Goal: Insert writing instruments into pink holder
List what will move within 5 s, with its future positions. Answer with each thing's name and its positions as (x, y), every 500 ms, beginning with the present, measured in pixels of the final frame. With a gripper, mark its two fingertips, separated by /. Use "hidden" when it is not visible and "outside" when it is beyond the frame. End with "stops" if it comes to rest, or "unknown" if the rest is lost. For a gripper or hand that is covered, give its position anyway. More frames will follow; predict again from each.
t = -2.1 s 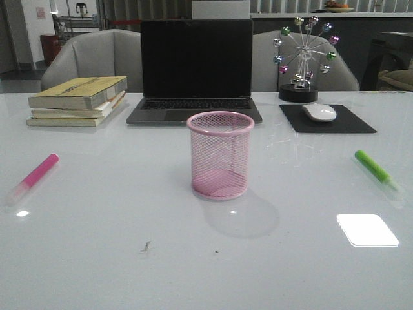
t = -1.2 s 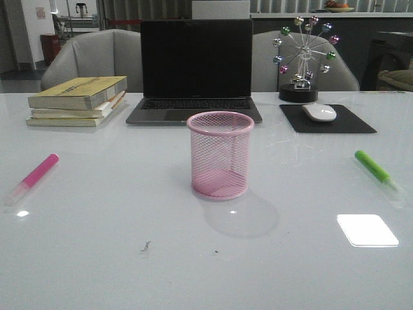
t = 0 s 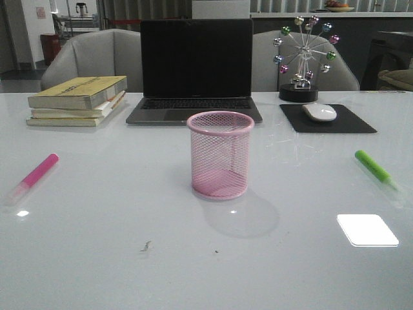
green highlighter pen: (379, 172) (379, 172) (379, 172) (379, 172) (379, 172) (379, 172) (378, 172) (376, 171) (324, 88) (260, 66) (207, 73)
robot's right gripper: outside outside outside outside (374, 104)/(408, 104) (363, 160)/(394, 161) (360, 175)/(390, 176) (364, 175)/(382, 175) (309, 84)/(325, 84) (241, 48)/(257, 47) (195, 70)/(212, 67)

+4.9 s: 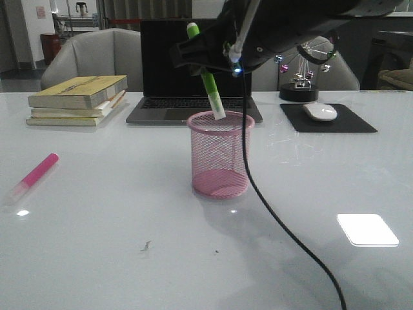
green highlighter pen: (206, 71) (209, 84) (214, 142) stops
robot's left gripper: outside outside outside outside outside outside outside outside/(1, 63) (0, 122)/(31, 120) (22, 161)/(50, 159) (24, 174)/(52, 172)
robot's right gripper: (196, 66)/(213, 64) (197, 78)/(214, 76) (201, 63)/(225, 61) (346, 1)/outside outside outside outside outside outside outside outside

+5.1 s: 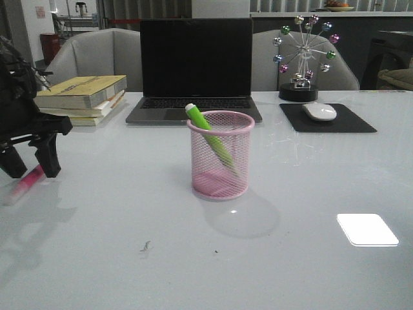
pink highlighter pen: (32, 178) (31, 179) (33, 180) (89, 99) (165, 29) (210, 44) (229, 85) (231, 141) (234, 145) stops
robot's left gripper: (24, 176)/(52, 174) (26, 182)/(47, 181) (37, 180)/(50, 180) (92, 82)/(104, 81) (174, 10)/(186, 8) (213, 34)/(226, 32) (226, 68)/(240, 66) (216, 77)/(246, 73) (180, 15)/(212, 11) outside outside

